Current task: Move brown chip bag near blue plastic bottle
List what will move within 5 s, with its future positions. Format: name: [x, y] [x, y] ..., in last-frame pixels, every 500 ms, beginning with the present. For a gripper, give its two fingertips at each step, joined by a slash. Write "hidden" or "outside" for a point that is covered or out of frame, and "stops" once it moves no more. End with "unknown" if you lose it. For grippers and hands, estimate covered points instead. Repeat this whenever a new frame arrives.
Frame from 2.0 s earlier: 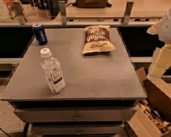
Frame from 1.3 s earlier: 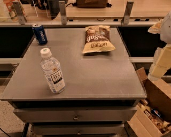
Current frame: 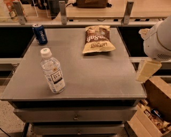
robot gripper: [139, 32]/[138, 81] [131, 34]/[131, 81] [123, 35]/[123, 77] [114, 35]/[116, 72] [106, 36]/[108, 66] [102, 36]/[104, 64] [100, 33]/[100, 59] [102, 33]/[101, 58] [103, 33]/[102, 58] [103, 33]/[103, 57] [104, 33]/[104, 55]

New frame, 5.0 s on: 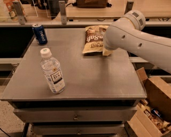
brown chip bag: [98, 40] [98, 39] [98, 39] [97, 40] [93, 45] [89, 49] [85, 53] [85, 54] [85, 56] [88, 59] [90, 63]
robot gripper: [104, 33]/[104, 55] [104, 39]/[104, 52] [104, 45]/[103, 47] [102, 45]/[102, 48] [99, 48]/[99, 50] [96, 52]/[96, 54] [93, 55]/[93, 58] [94, 57]/[94, 60] [96, 59]/[96, 62] [100, 63]/[100, 66] [103, 67]/[103, 70]

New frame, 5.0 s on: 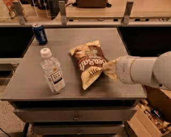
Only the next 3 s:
brown chip bag: [90, 63] [88, 65] [86, 67] [83, 69] [81, 70] [81, 71] [83, 73]
robot gripper: [103, 67]/[103, 70] [101, 69]/[101, 72] [98, 71]/[99, 74] [95, 73]/[96, 75] [92, 74]/[93, 77] [91, 70]/[95, 82] [88, 57]/[102, 96]

